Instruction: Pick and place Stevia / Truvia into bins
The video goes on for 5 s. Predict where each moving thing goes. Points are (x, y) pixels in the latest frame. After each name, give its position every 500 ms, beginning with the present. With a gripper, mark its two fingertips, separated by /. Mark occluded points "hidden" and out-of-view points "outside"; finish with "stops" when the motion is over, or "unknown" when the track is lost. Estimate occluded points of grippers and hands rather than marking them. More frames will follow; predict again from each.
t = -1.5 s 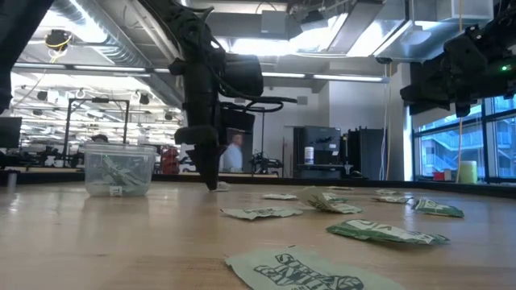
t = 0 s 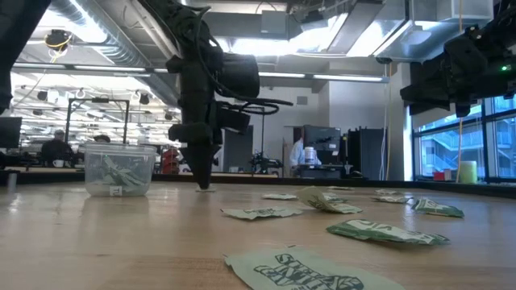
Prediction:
pale green sweetener packet: (206, 189) (201, 185) (182, 150) (159, 108) (139, 125) (129, 141) (133, 167) stops
robot's left gripper: (205, 186)/(204, 187) (195, 187)/(195, 187) (186, 166)/(186, 166) (157, 108)/(157, 108) (129, 130)/(129, 130) (126, 140)/(126, 140) (120, 138)/(116, 138) (183, 59)/(182, 56) (171, 52)/(169, 48) (162, 72)/(160, 70) (161, 75)/(159, 73)
robot's right gripper: (399, 93)/(400, 96) (399, 93)/(400, 96) (399, 93)/(400, 96) (399, 93)/(400, 96) (399, 93)/(400, 96) (399, 93)/(400, 96) (399, 93)/(400, 96) (398, 92)/(400, 96) (398, 93)/(400, 95) (399, 93)/(400, 96) (402, 81)/(400, 86)

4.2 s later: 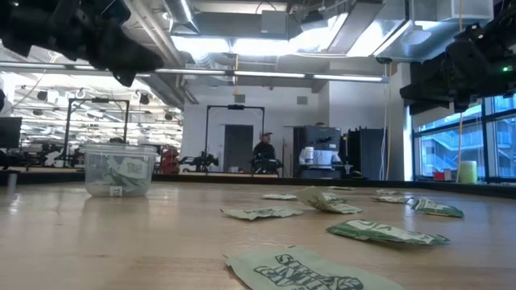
pale green sweetener packet: (388, 192) (388, 192) (388, 192) (388, 192) (388, 192) (388, 192) (388, 192) (386, 188) (353, 158) (275, 33) (258, 3)
robot's left gripper: (163, 64)/(161, 62) (162, 72)/(160, 71) (158, 81)/(156, 79) (158, 81)/(156, 80) (161, 78)/(159, 76) (161, 77)/(159, 75) (161, 78)/(159, 76) (161, 77)/(159, 76) (161, 76)/(160, 75) (178, 59)/(170, 49) (224, 33)/(216, 18)
robot's right gripper: (398, 92)/(400, 95) (398, 93)/(400, 96) (408, 68)/(404, 75) (393, 22)/(388, 28) (360, 109)/(365, 111) (381, 167)/(388, 167) (387, 192)/(393, 192) (393, 201)/(396, 200) (358, 171)/(358, 171) (264, 22)/(264, 22) outside

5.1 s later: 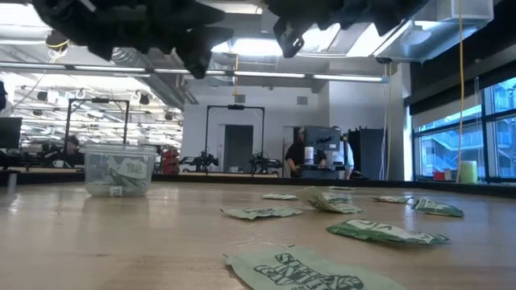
pale green sweetener packet: (257, 2) (254, 4) (253, 5) (225, 30) (135, 123) (127, 156) (129, 158) (123, 165) stops
pale green sweetener packet: (341, 188) (341, 188) (341, 188) (341, 188) (341, 188) (341, 188) (341, 188) (341, 188) (340, 188) (335, 184) (314, 156)
robot's left gripper: (233, 31)/(224, 16) (256, 5)/outside outside (223, 22)/(223, 22) (144, 114)/(144, 114) (137, 147)/(137, 146) (147, 126)/(145, 123) (156, 106)/(156, 106) (156, 107)/(156, 106) (156, 107)/(156, 106) (171, 96)/(172, 93)
robot's right gripper: outside (261, 8)/(261, 9) (261, 6)/(261, 7) (282, 42)/(274, 59) (281, 79)/(278, 90) (281, 79)/(278, 91) (279, 84)/(277, 94) (311, 143)/(317, 144) (337, 187)/(342, 186) (341, 195)/(344, 194) (314, 173)/(314, 173)

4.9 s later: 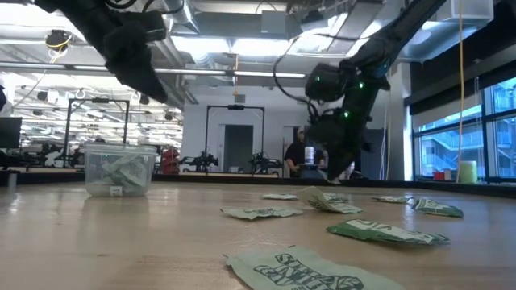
pale green sweetener packet: (328, 177) (260, 70) (256, 58) (253, 46) (249, 34) (217, 65) (186, 97) (158, 124) (145, 132) (131, 140) (127, 147)
robot's left gripper: (165, 100)/(166, 99) (212, 81)/(207, 72) (242, 51)/(232, 36) (244, 38)/(238, 30) (241, 34)/(241, 34) (214, 68)/(214, 67) (177, 106)/(177, 106) (156, 115)/(156, 115) (128, 98)/(128, 98) (115, 119)/(115, 119) (126, 140)/(126, 140)
robot's right gripper: (327, 180)/(327, 180) (261, 68)/(261, 68) (259, 38)/(258, 39) (253, 33)/(253, 34) (255, 38)/(252, 43) (303, 155)/(305, 157) (318, 164)/(320, 164) (317, 163)/(319, 163) (317, 163)/(319, 163) (316, 163)/(318, 163) (312, 161)/(315, 161)

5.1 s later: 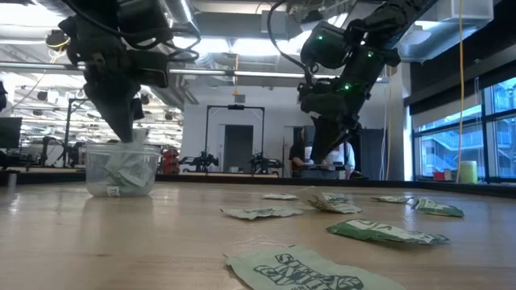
pale green sweetener packet: (129, 147) (126, 153) (115, 165) stops
pale green sweetener packet: (311, 193) (311, 193) (311, 193) (311, 193) (309, 192) (292, 153) (252, 56) (234, 12) (233, 13) (233, 15) (194, 57)
robot's left gripper: (129, 142)/(129, 141) (127, 135)/(124, 131) (156, 96)/(152, 92) (182, 76)/(178, 73) (185, 74)/(182, 70) (186, 75)/(183, 71) (192, 82)/(182, 78) (228, 59)/(218, 50) (230, 21)/(217, 11) (225, 18)/(225, 17) (214, 69)/(213, 68)
robot's right gripper: (311, 160)/(313, 161) (304, 156)/(307, 157) (319, 164)/(321, 166) (313, 174)/(314, 174) (320, 203)/(321, 203) (318, 194)/(318, 194) (247, 55)/(247, 55) (242, 11)/(242, 11) (242, 14)/(242, 14) (243, 12)/(242, 14) (247, 63)/(241, 76)

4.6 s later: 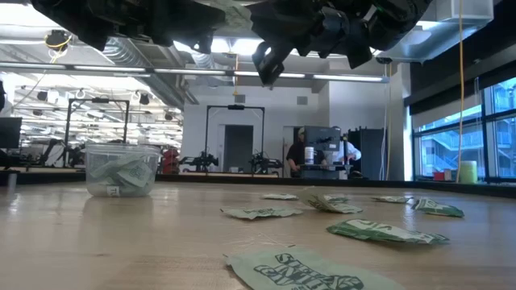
pale green sweetener packet: (233, 15) (184, 68) (135, 120) (132, 142) (129, 164) stops
pale green sweetener packet: (280, 197) (280, 197) (280, 197) (280, 197) (280, 197) (280, 197) (278, 195) (268, 188) (249, 151) (218, 68) (218, 66)
robot's left gripper: (225, 18)/(225, 17) (197, 94)/(197, 93) (131, 118)/(131, 117) (125, 148)/(124, 147) (146, 131)/(144, 128) (155, 132)/(154, 131) (160, 129)/(159, 128) (161, 128)/(161, 127) (196, 91)/(191, 94) (218, 66)/(205, 71) (215, 61)/(205, 64)
robot's right gripper: (244, 11)/(241, 15) (251, 94)/(247, 105) (254, 117)/(253, 124) (253, 116)/(253, 123) (258, 121)/(256, 128) (286, 171)/(283, 172) (291, 197)/(289, 196) (290, 206)/(290, 206) (249, 148)/(249, 148) (223, 74)/(223, 74) (222, 73)/(222, 73)

